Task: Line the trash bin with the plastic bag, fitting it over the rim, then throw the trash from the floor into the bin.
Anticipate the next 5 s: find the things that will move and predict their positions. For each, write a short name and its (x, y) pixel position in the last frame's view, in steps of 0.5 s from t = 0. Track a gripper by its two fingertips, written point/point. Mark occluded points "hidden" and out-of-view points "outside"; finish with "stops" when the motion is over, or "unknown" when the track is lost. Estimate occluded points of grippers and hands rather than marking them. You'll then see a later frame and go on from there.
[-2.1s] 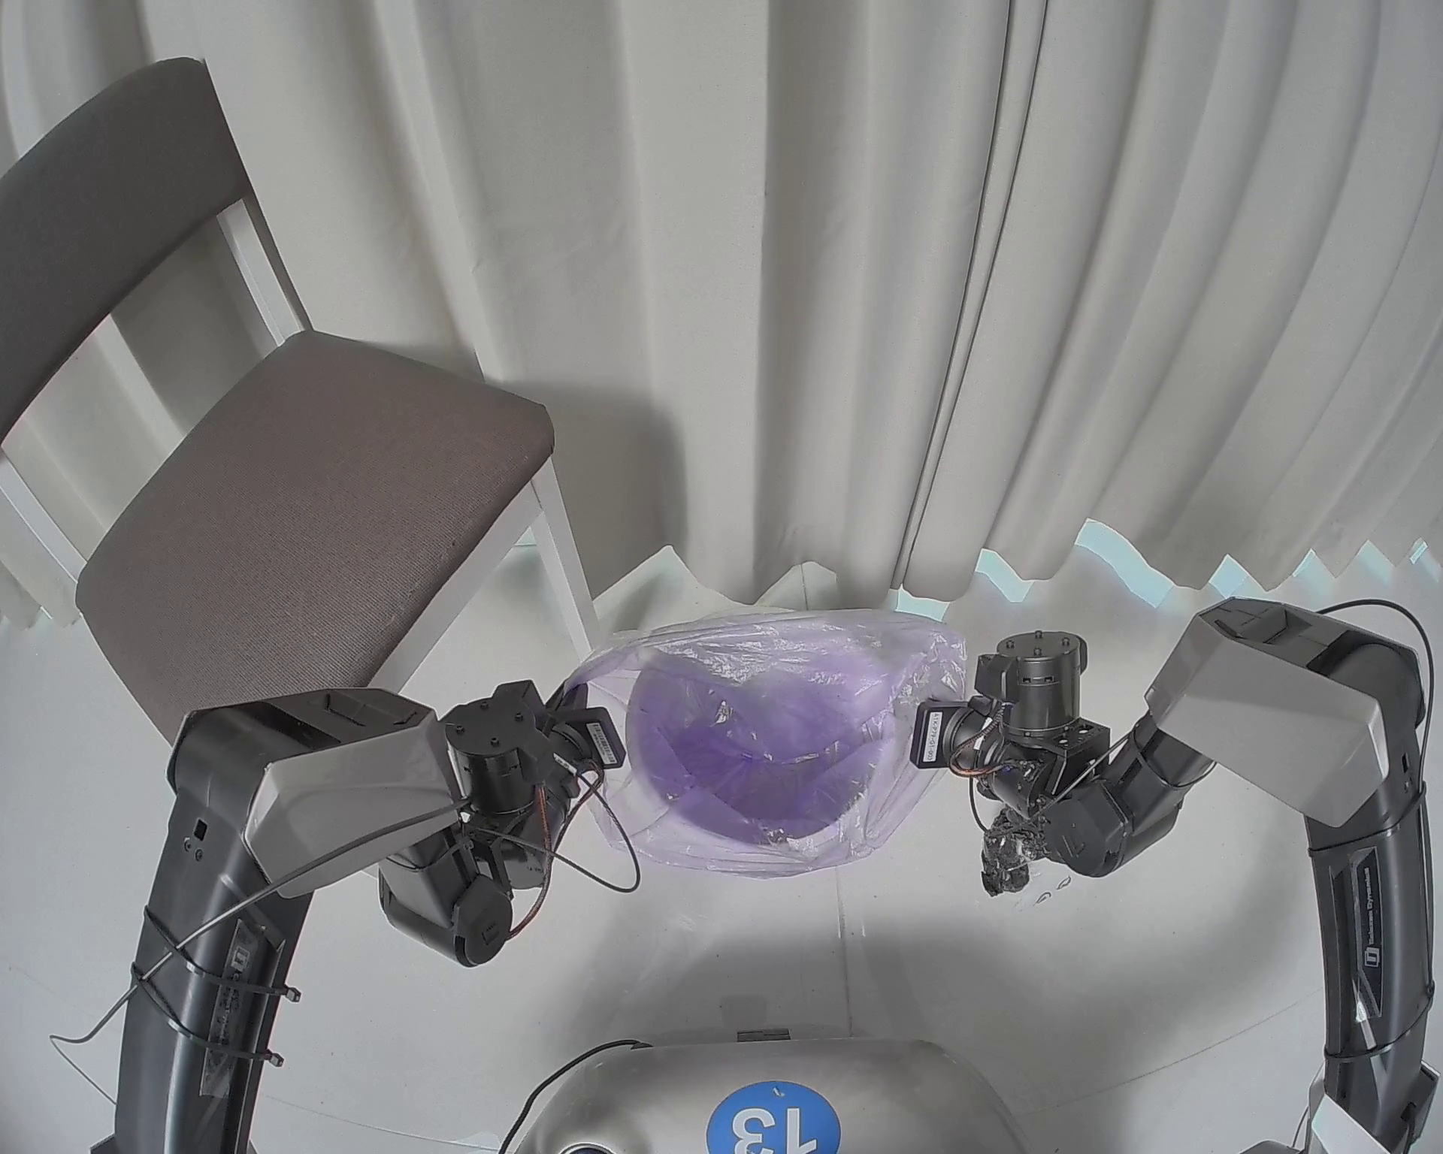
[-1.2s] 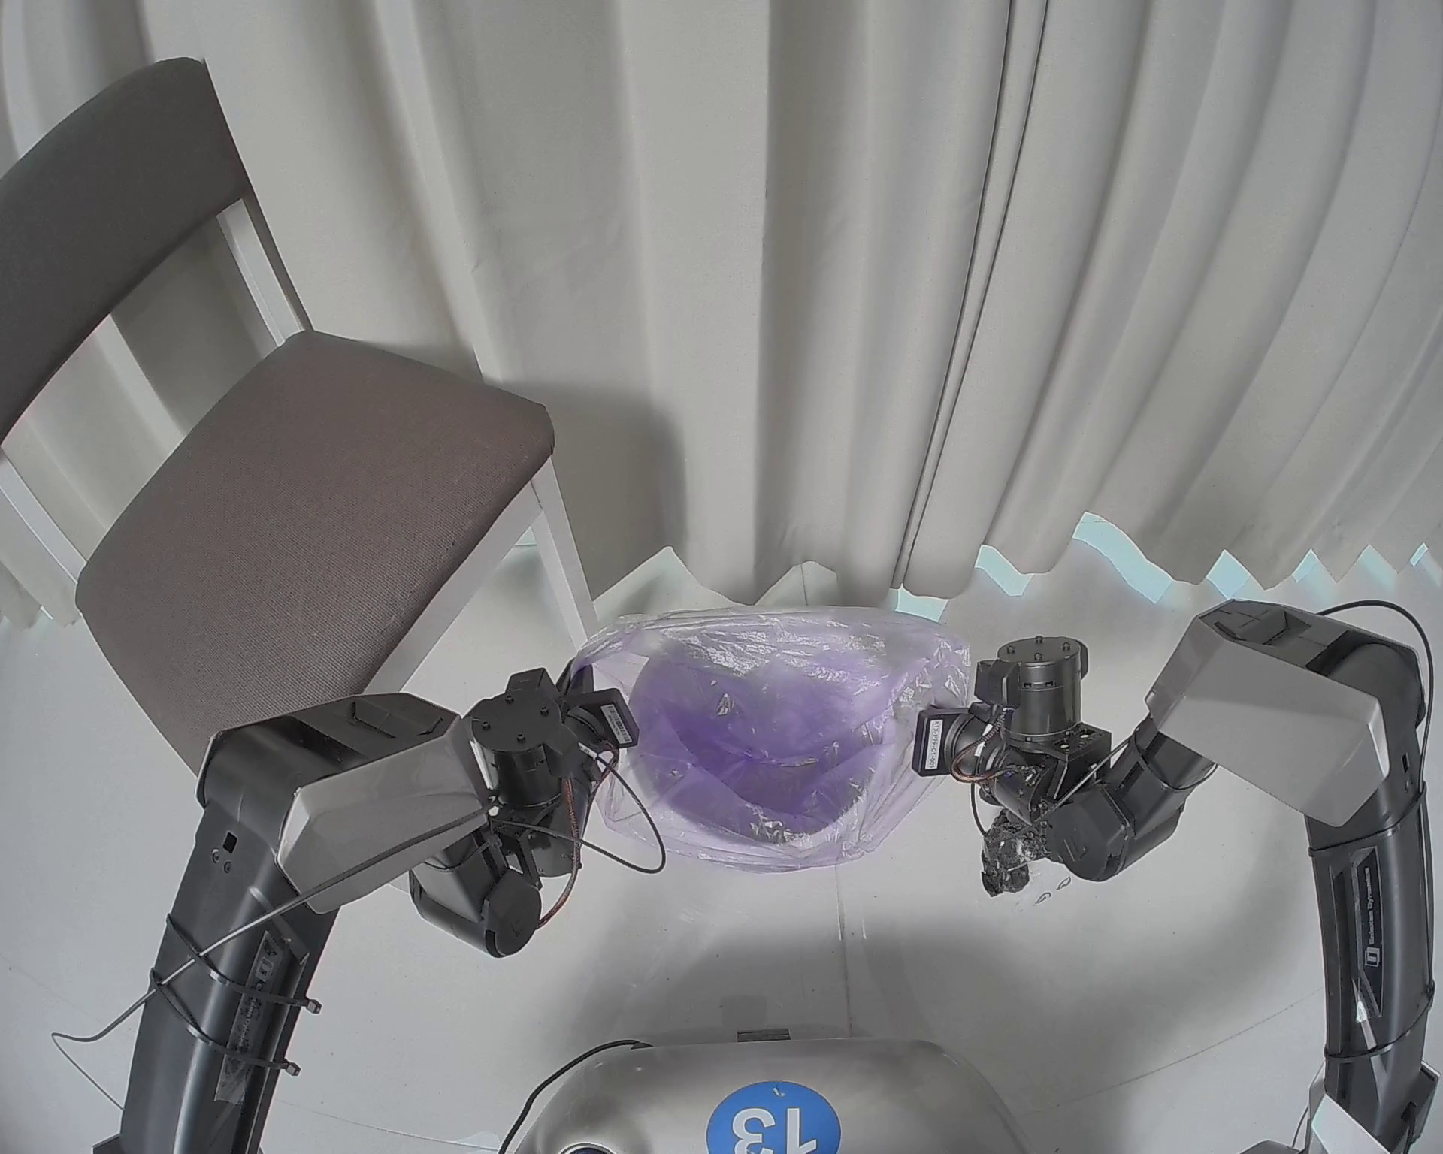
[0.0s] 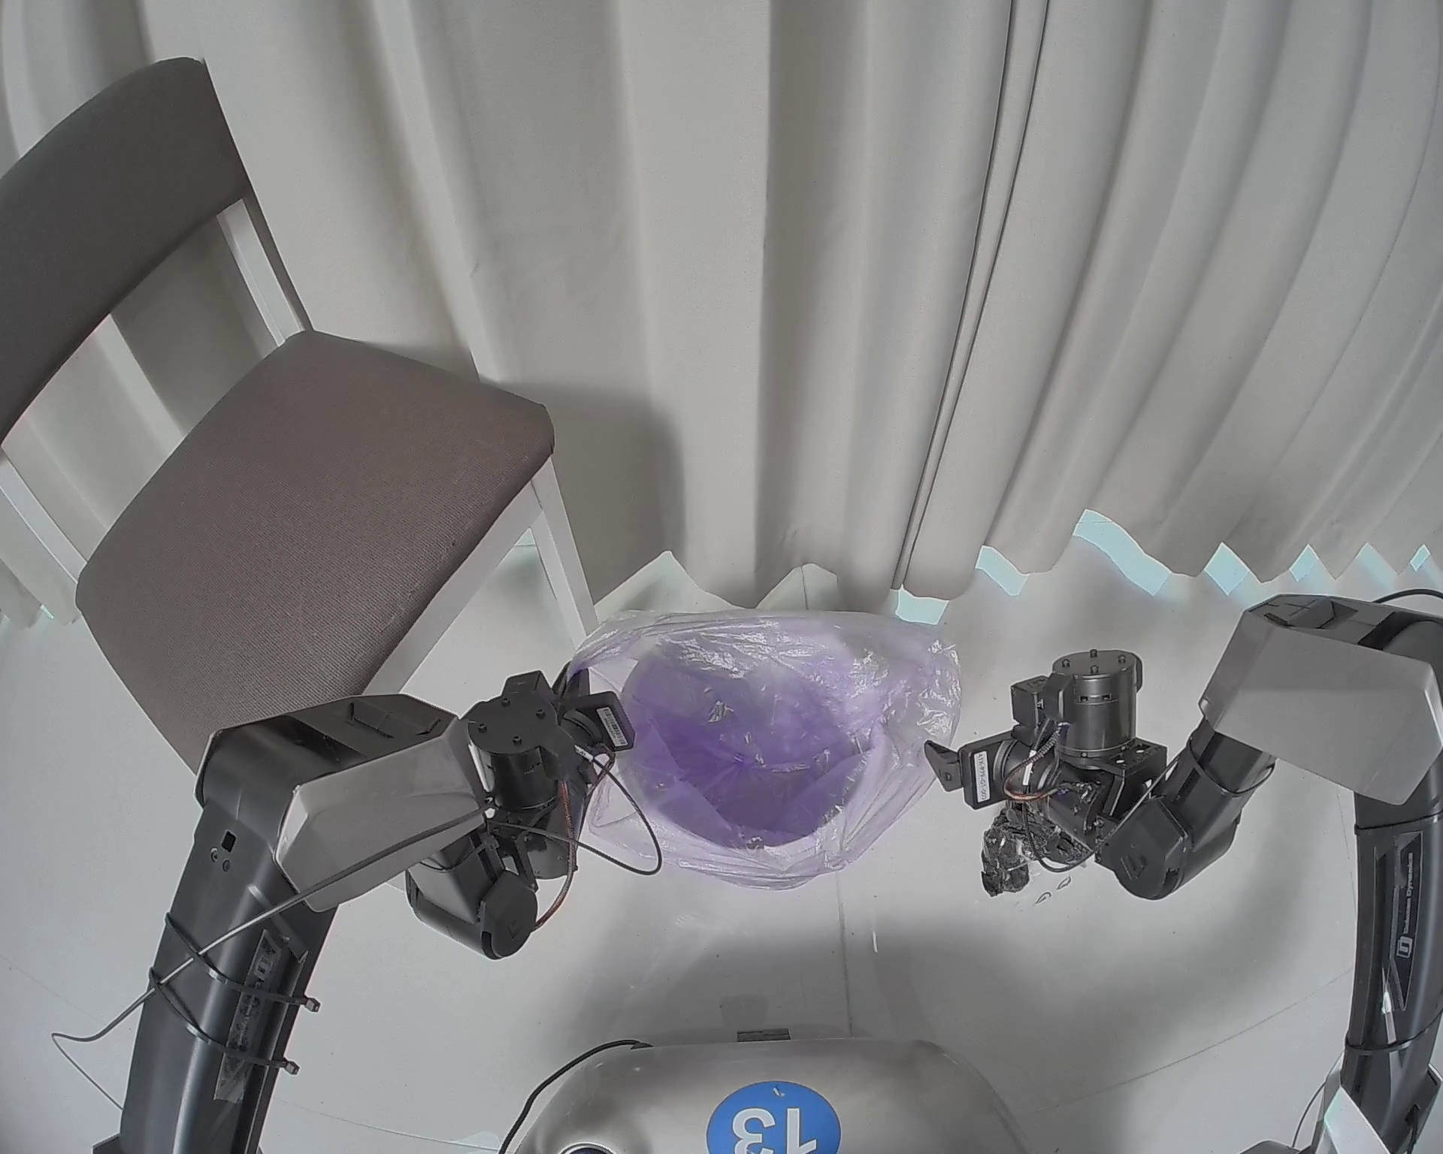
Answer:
robot's left gripper: (580, 668)/(585, 668) (579, 669)/(584, 668) (576, 674)/(588, 672) (522, 691)/(619, 683) (487, 728)/(586, 747) (506, 742)/(602, 758) (516, 743)/(609, 748) (503, 719)/(600, 725) (514, 671)/(620, 677) (505, 612)/(619, 620) (494, 598)/(608, 604)
robot's right gripper: (928, 745)/(1022, 719) (905, 757)/(994, 737) (911, 778)/(1001, 755) (919, 765)/(1011, 740) (920, 762)/(1014, 733) (919, 759)/(1013, 730) (924, 746)/(1018, 719) (931, 706)/(1031, 665) (851, 697)/(947, 625) (793, 688)/(868, 600) (786, 696)/(857, 616)

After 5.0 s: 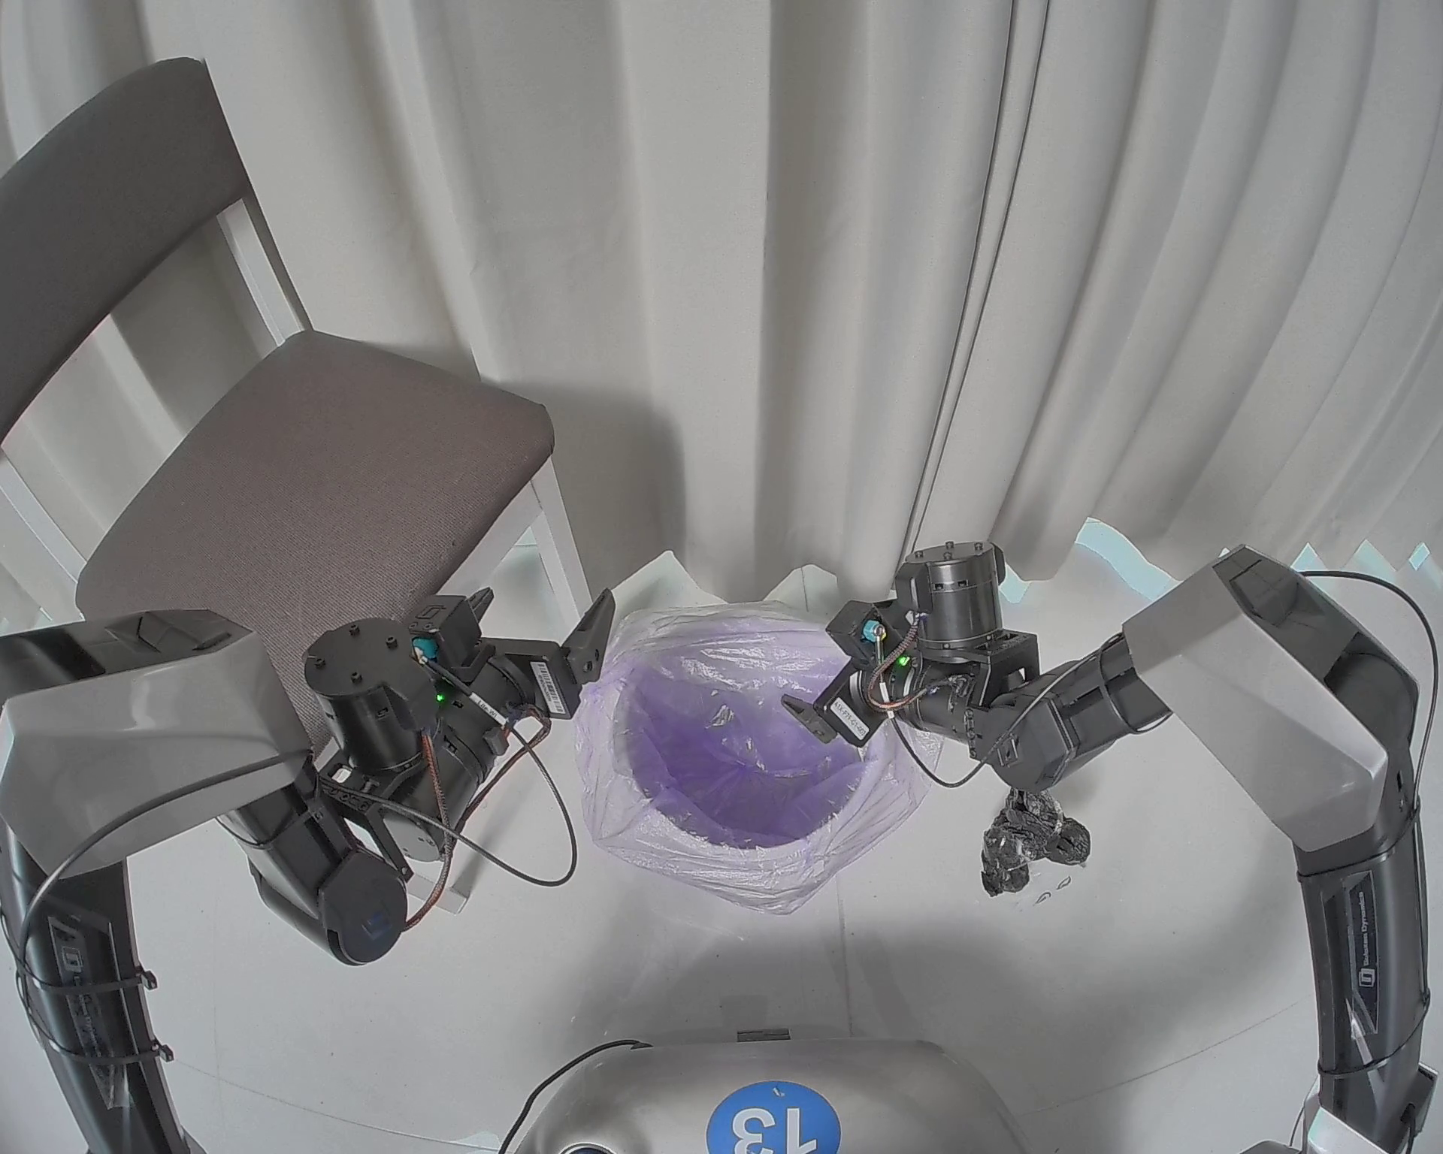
purple plastic bag: (758, 751) (760, 744) (760, 719) stops
robot's left gripper: (494, 598)/(609, 604) (494, 607)/(607, 614) (495, 624)/(606, 631) (488, 627)/(597, 633) (490, 635)/(598, 641) (499, 653)/(606, 664) (510, 669)/(618, 691) (541, 657)/(652, 691) (575, 621)/(689, 640) (610, 580)/(719, 606) (589, 603)/(691, 626)
robot's right gripper: (786, 696)/(858, 615) (819, 634)/(823, 630) (818, 556)/(822, 553) (805, 555)/(809, 552) (800, 529)/(808, 524) (766, 556)/(856, 506) (813, 585)/(907, 537) (866, 553)/(975, 530) (869, 587)/(977, 565) (850, 547)/(950, 530) (827, 567)/(920, 550)

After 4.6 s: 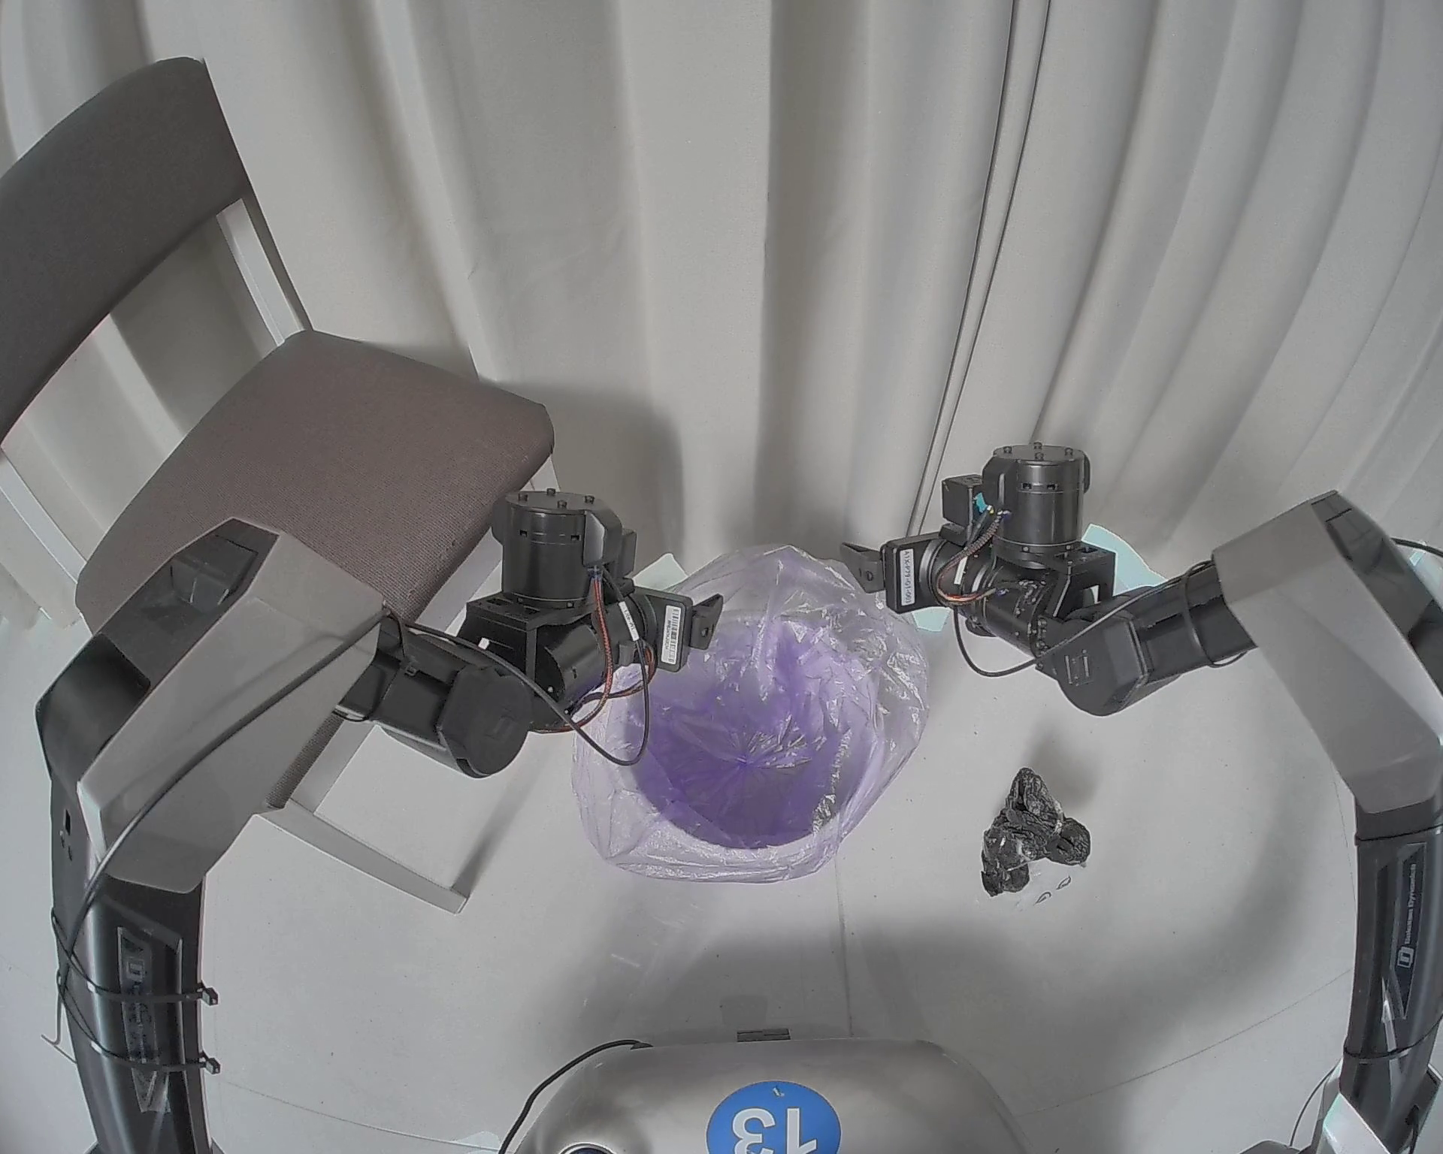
purple plastic bag: (751, 719) (751, 720) (751, 721) (756, 731) (765, 748) (773, 764) (772, 769) (771, 771) (766, 772) stops
round white trash bin: (744, 739) (744, 739) (744, 739) (750, 743) (761, 750) stops
robot's left gripper: (607, 585)/(713, 610) (585, 603)/(687, 625) (567, 600)/(666, 619) (558, 602)/(653, 619) (559, 619)/(652, 637) (557, 654)/(650, 674) (555, 651)/(649, 671) (540, 640)/(639, 660) (520, 710)/(623, 739) (539, 767)/(640, 804) (536, 778)/(631, 810)
robot's right gripper: (841, 540)/(940, 525) (821, 577)/(913, 558) (832, 586)/(921, 567) (832, 576)/(918, 559) (844, 589)/(927, 574) (847, 614)/(928, 599) (842, 642)/(921, 626) (854, 613)/(936, 598) (928, 680)/(1014, 655) (923, 739)/(1008, 710) (880, 739)/(961, 711)

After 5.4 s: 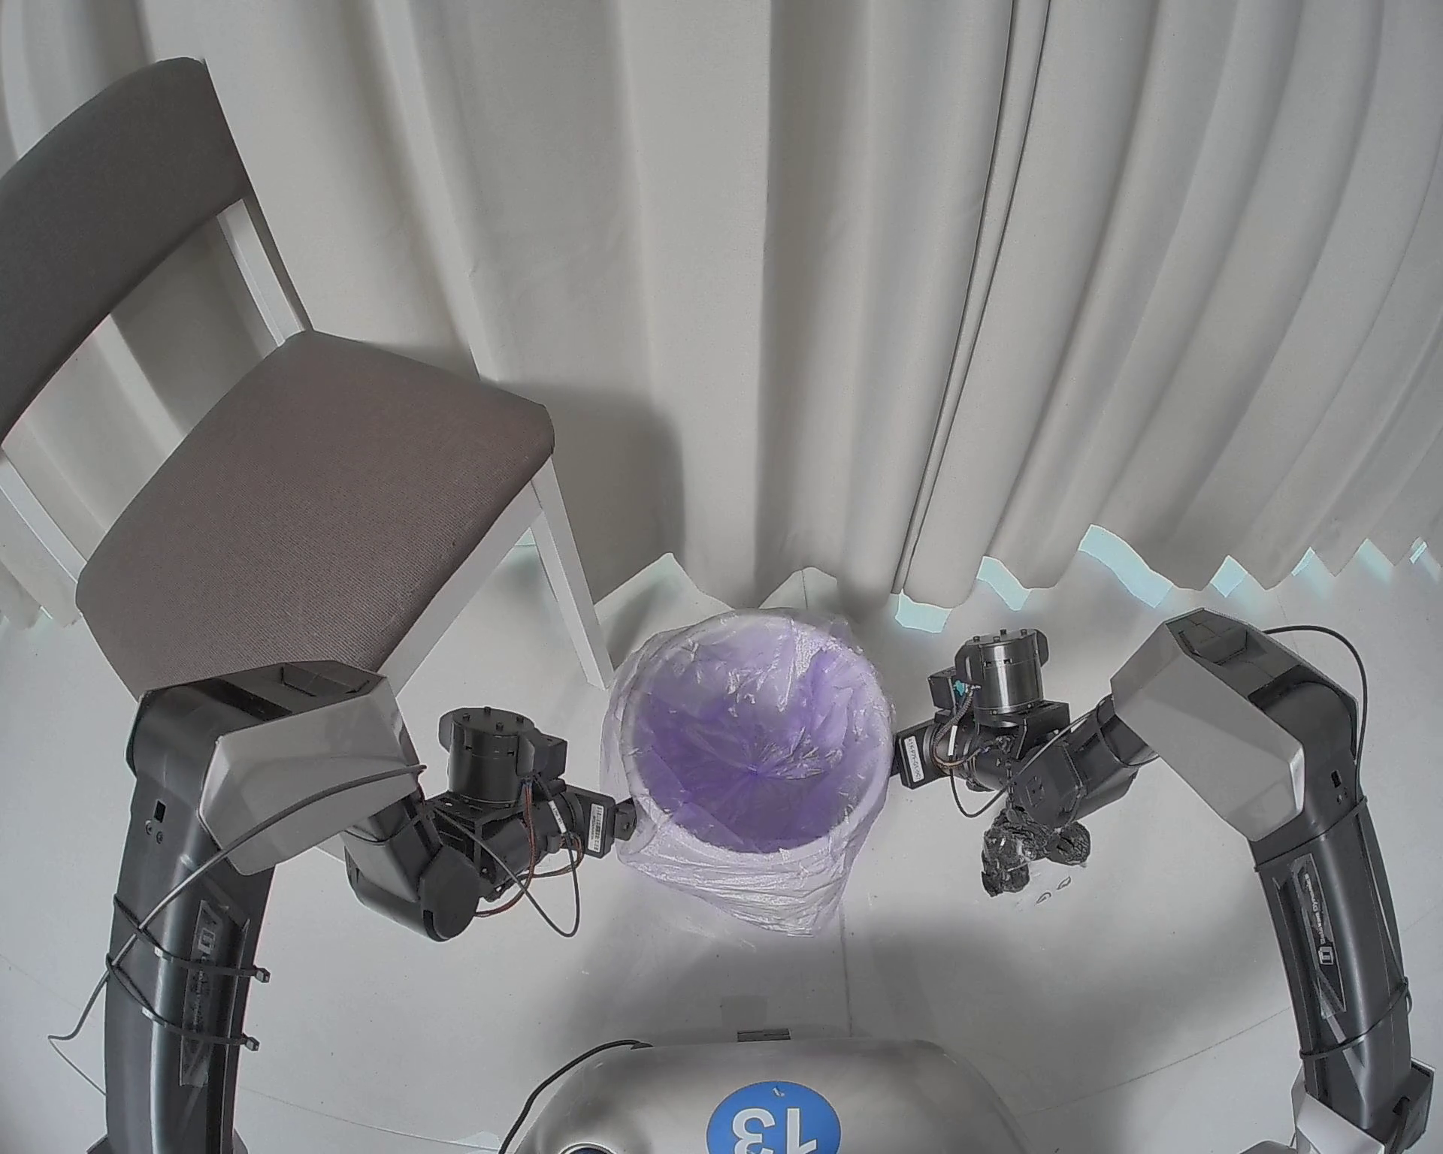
purple plastic bag: (751, 762) (730, 721) stops
round white trash bin: (755, 739) (733, 696) stops
robot's left gripper: (555, 769)/(645, 797) (546, 754)/(633, 786) (534, 765)/(622, 799) (529, 732)/(629, 774) (551, 664)/(671, 719) (451, 536)/(599, 585) (326, 545)/(475, 596) (292, 600)/(434, 656) (346, 813)/(469, 927) (412, 861)/(527, 965) (509, 830)/(607, 911)
robot's right gripper: (862, 741)/(943, 711) (838, 747)/(918, 714) (857, 765)/(936, 732) (923, 713)/(1006, 681) (1014, 646)/(1103, 613) (1116, 558)/(1211, 528) (1242, 563)/(1334, 524) (1204, 692)/(1300, 623) (1026, 751)/(1136, 672) (997, 770)/(1107, 693) (1044, 727)/(1157, 670)

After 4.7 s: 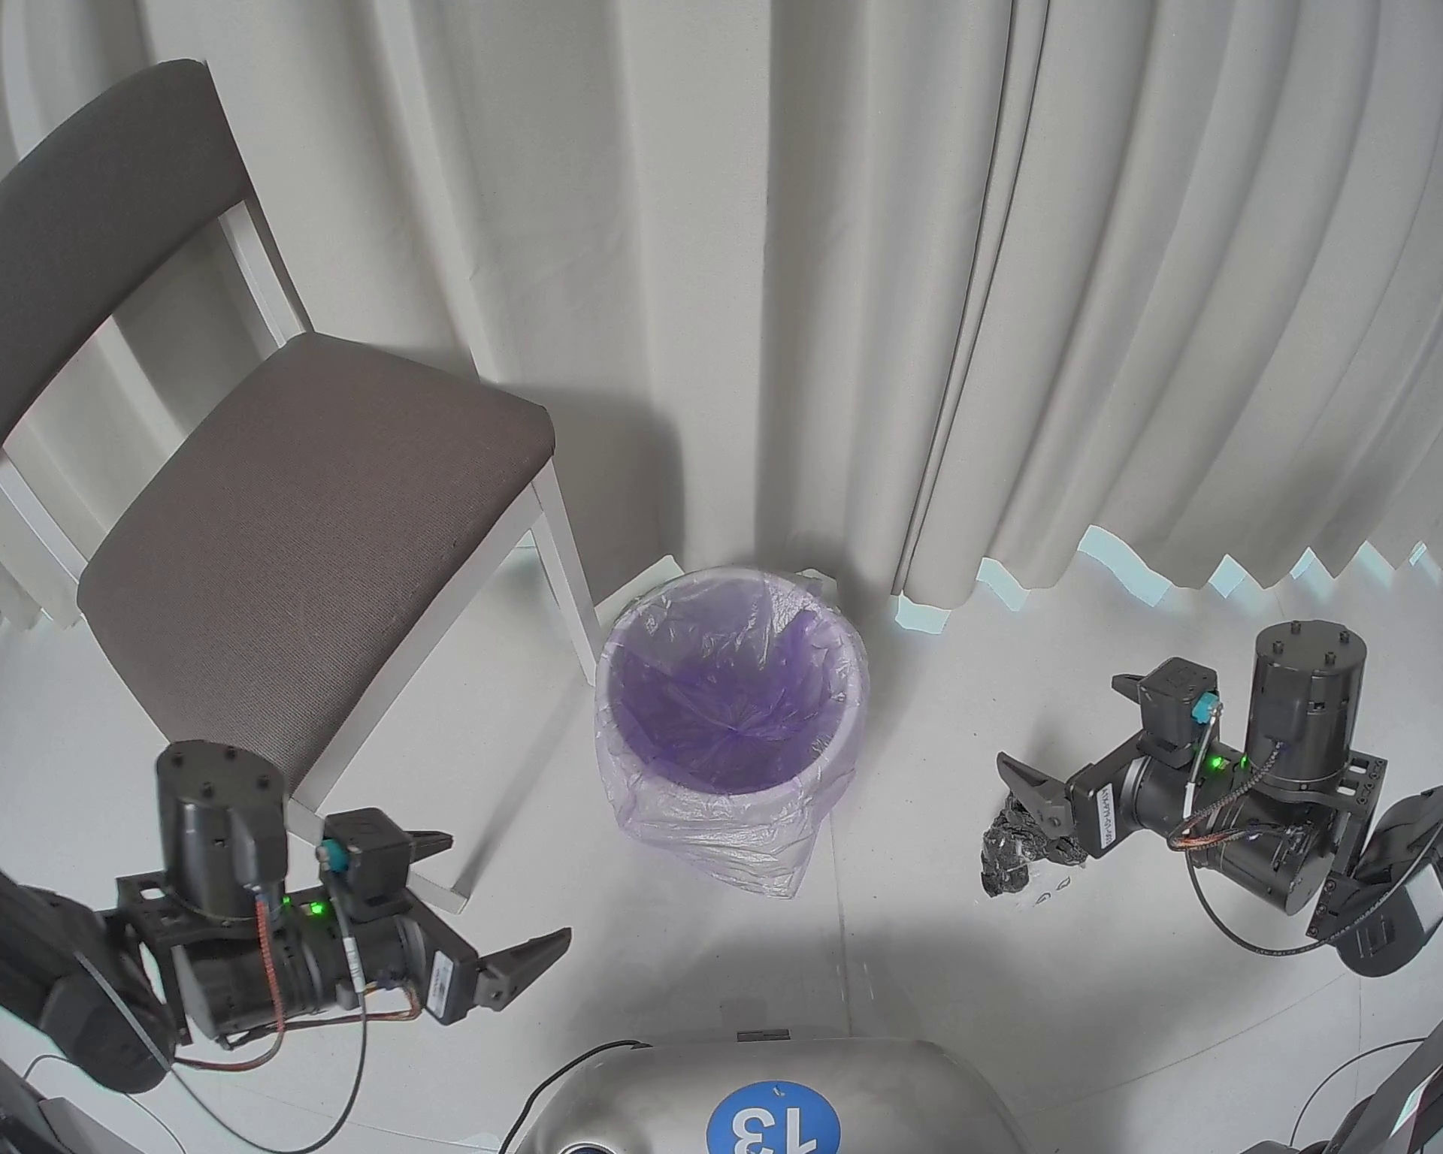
robot's left gripper: (464, 845)/(573, 937) (519, 840)/(613, 917) (516, 849)/(607, 921) (563, 812)/(650, 875) (607, 791)/(690, 849) (645, 824)/(649, 826) (650, 813)/(654, 815) (643, 811)/(651, 816) (586, 814)/(669, 862) (575, 808)/(663, 856) (573, 813)/(662, 861)
robot's right gripper: (1010, 754)/(1121, 684) (1052, 732)/(1165, 676) (1044, 743)/(1156, 689) (1063, 726)/(1172, 679) (1066, 724)/(1175, 678) (1066, 732)/(1173, 684) (1063, 740)/(1170, 692) (1061, 746)/(1167, 698) (1061, 751)/(1168, 702) (1064, 772)/(1167, 725) (1034, 768)/(1126, 730)

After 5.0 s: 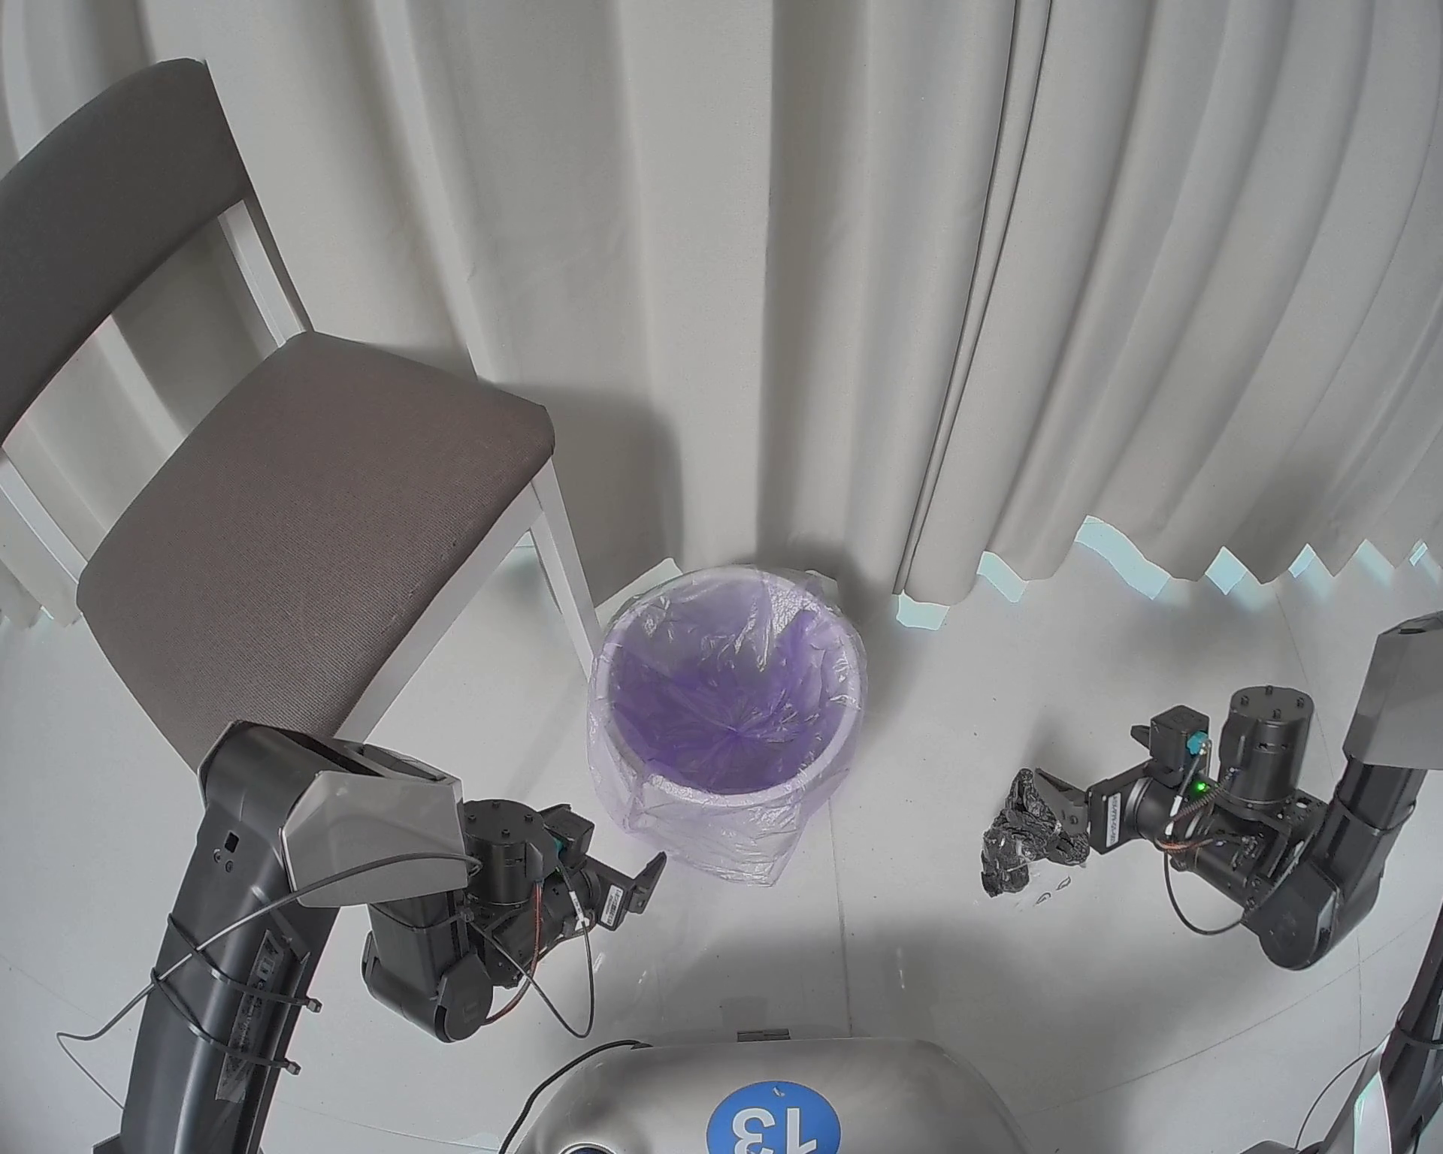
crumpled black plastic trash: (1033, 838) (1033, 838) (1033, 838) (1033, 838) (1033, 838) (1033, 838) (1033, 838) (1033, 838) (1030, 838) (1025, 834) (1021, 811)
robot's left gripper: (573, 813)/(662, 861) (574, 826)/(663, 874) (585, 844)/(675, 892) stops
robot's right gripper: (1034, 768)/(1126, 730) (1032, 744)/(1115, 718) (1020, 778)/(1097, 761) (1005, 800)/(1081, 789) (992, 817)/(1068, 803) (990, 816)/(1067, 797) (998, 836)/(1074, 821) (1002, 837)/(1078, 823) (1041, 827)/(1045, 827) (1040, 824)/(1044, 824) (1036, 792)/(1040, 792)

